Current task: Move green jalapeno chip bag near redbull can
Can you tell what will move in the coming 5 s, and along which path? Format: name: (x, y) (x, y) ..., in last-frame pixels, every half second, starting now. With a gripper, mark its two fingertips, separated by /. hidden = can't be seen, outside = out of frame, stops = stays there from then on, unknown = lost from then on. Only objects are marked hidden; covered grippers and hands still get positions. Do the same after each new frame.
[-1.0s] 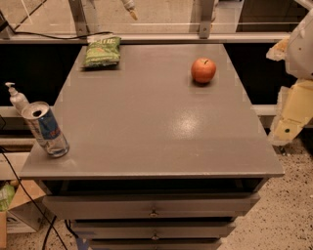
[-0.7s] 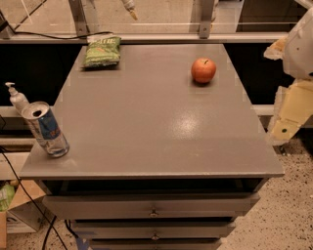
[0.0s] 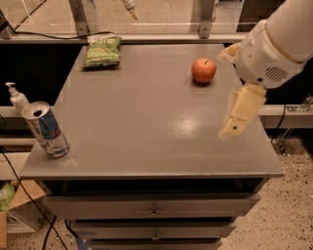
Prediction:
robot gripper: (224, 137)/(219, 57) (203, 122)/(199, 54) (194, 121)/(196, 51) (172, 108)/(180, 44) (151, 95)/(165, 37) (136, 84)/(155, 31) (134, 78)/(153, 29) (124, 76)/(145, 32) (114, 75)/(137, 34) (104, 73)/(129, 39) (94, 71)/(120, 41)

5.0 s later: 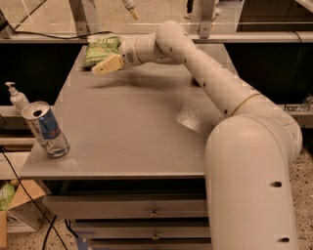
green jalapeno chip bag: (102, 52) (101, 52) (98, 54) (98, 55) (95, 60) (92, 71) (90, 86) (90, 98) (91, 104) (90, 108) (91, 109)
robot gripper: (94, 71)/(120, 41) (94, 67)/(112, 48) (97, 62)/(101, 57) (100, 60)/(103, 54) (100, 60)/(103, 54) (99, 66)/(102, 61) (99, 84)/(103, 78) (97, 101)/(100, 95) (96, 112)/(99, 104) (97, 122)/(99, 103) (104, 141)/(104, 88)

